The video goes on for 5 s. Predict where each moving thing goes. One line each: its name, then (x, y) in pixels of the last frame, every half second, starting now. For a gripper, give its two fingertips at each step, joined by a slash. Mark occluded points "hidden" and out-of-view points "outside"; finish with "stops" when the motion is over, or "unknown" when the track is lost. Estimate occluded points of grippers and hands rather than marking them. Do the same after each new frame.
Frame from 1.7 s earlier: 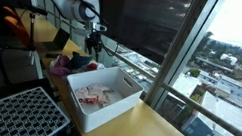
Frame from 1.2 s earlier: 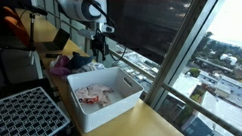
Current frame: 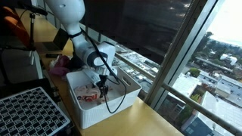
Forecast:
pale pink printed shirt: (92, 94) (99, 95) (106, 97) (120, 87) (116, 61) (95, 51) (82, 50) (76, 54) (75, 56) (75, 56) (74, 61)
gripper: (101, 97)/(94, 89) (110, 101)/(104, 95) (118, 99)/(116, 97) (126, 79)/(124, 77) (123, 46)/(120, 45) (98, 36)/(96, 35) (77, 36)/(76, 36) (81, 46)/(75, 45) (85, 43)/(76, 41) (84, 52)/(76, 49) (83, 69)/(75, 65)

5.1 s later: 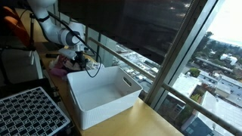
pale pink printed shirt: (74, 63) (75, 60) (80, 53) (98, 41) (122, 34) (125, 22) (122, 23) (122, 37) (110, 66) (101, 87) (101, 87)
dark blue garment: (76, 65) (78, 65) (83, 60) (95, 48) (112, 35) (125, 31) (126, 39) (117, 65) (107, 85) (101, 97) (101, 97)
cream white cloth: (60, 63) (61, 64) (63, 65) (65, 65) stops
gripper: (82, 71)/(75, 68) (82, 69)/(80, 68) (90, 56)/(89, 55) (104, 32)/(103, 31) outside outside outside (129, 26)/(127, 25) (116, 50)/(112, 48) (121, 50)/(111, 46) (105, 42)/(94, 39)

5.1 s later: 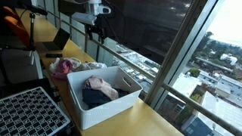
lavender patterned garment: (95, 67) (95, 67) (95, 67) (96, 67) (95, 66) (92, 64) (88, 62) (105, 48) (121, 34) (122, 35) (123, 35)
light grey towel: (85, 67) (85, 67) (85, 67) (88, 67) (92, 65) (96, 59) (99, 53) (121, 33) (143, 13) (146, 15) (149, 17)
gripper: (103, 44)/(92, 40) (92, 61)/(82, 57) (85, 71)/(76, 68) (89, 73)/(81, 70) (90, 74)/(85, 72) (88, 68)/(87, 68) (94, 49)/(94, 49) (111, 25)/(111, 25) outside outside outside

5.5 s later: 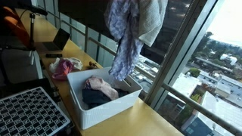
lavender patterned garment: (124, 36) (112, 53) (99, 71) (93, 79) (96, 87) (98, 90) stops
light grey towel: (152, 19) (135, 40) (118, 61) (109, 73) (106, 86) (105, 90) stops
bright pink garment: (63, 70) (63, 70) (63, 70) (63, 70) (63, 70) (63, 70) (63, 70) (63, 70) (63, 70) (63, 71) (56, 72)
gripper: outside (118, 23)/(118, 23) (113, 50)/(113, 50) (107, 58)/(107, 58) (117, 49)/(111, 46) (112, 26)/(101, 24) (82, 45)/(72, 40) (64, 56)/(55, 51) (63, 64)/(53, 59) (68, 69)/(58, 64) (61, 73)/(51, 69)

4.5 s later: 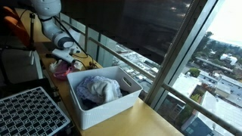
white plastic basket: (103, 96) (103, 96) (103, 96) (106, 97) (109, 98) stops
dark blue garment: (101, 97) (101, 97) (101, 97) (103, 99) (106, 100) stops
lavender patterned garment: (98, 90) (98, 90) (98, 90) (101, 91) stops
light grey towel: (105, 90) (105, 90) (105, 90) (107, 92) (108, 93) stops
bright pink garment: (63, 71) (55, 72) (58, 73) (68, 71) (80, 68) (101, 57) (122, 46) (134, 38) (129, 46) (124, 72) (122, 87)
cream white cloth: (67, 66) (62, 67) (63, 68) (69, 68) (77, 69) (100, 65) (122, 61) (130, 63) (124, 68) (114, 81) (110, 88)
gripper: (68, 68)/(58, 64) (61, 73)/(51, 69) (63, 75)/(57, 72) (70, 75)/(70, 75) (83, 66)/(83, 66) (103, 53)/(103, 53) (129, 41)/(129, 41) (143, 31)/(143, 31) (138, 40)/(137, 40) (130, 49)/(123, 45) (126, 46)/(114, 39)

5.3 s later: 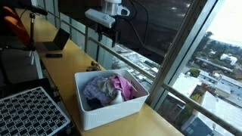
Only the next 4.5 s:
red plush radish with green leaves: hidden hidden hidden hidden hidden hidden hidden hidden (103, 56) (128, 59)
gripper: (112, 47)/(101, 41) (89, 45)/(75, 41) (87, 54)/(73, 54) (101, 61)/(90, 65) (100, 70)/(89, 74) (96, 77)/(85, 80) (97, 83)/(88, 85) (94, 78)/(91, 78) (104, 54)/(102, 54) (129, 53)/(126, 54)

